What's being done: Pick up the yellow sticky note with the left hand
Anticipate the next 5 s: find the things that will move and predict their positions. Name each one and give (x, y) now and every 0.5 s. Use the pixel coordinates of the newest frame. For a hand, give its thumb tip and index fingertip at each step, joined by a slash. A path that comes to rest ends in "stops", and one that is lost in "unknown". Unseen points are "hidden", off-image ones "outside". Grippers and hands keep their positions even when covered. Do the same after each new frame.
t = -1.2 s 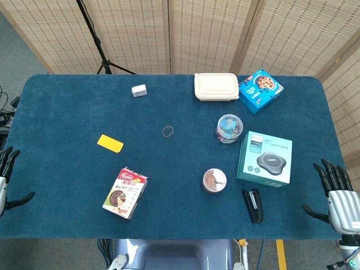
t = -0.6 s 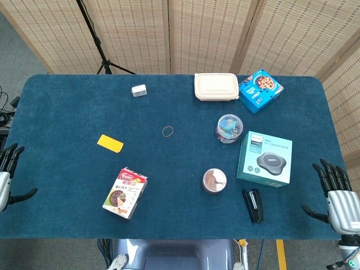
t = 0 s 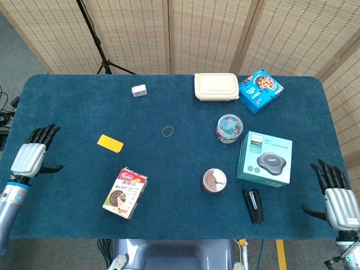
left robot hand: (62, 167)/(60, 128) (85, 152)/(87, 120) (91, 148)/(94, 118) (94, 148)/(97, 118) (98, 146)/(100, 118) (100, 144)/(103, 117) (102, 143)/(105, 121) (102, 143)/(105, 129) (103, 143)/(106, 132) (103, 143)/(107, 136) (103, 143)/(106, 138)

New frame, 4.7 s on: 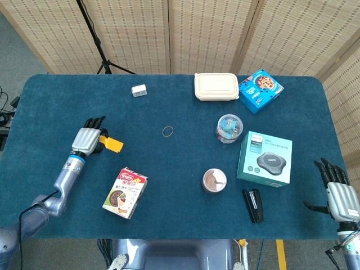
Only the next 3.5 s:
yellow sticky note: (111, 144) (112, 145) (113, 145) (118, 145) (124, 143) (113, 145) (76, 159) (52, 174)
left robot hand: (103, 143)/(107, 137) (103, 143)/(106, 139) (104, 141)/(107, 139) (115, 142)/(118, 140) (123, 141)/(126, 138) (111, 142)/(114, 139) (70, 154)/(73, 151) (44, 168)/(46, 164)

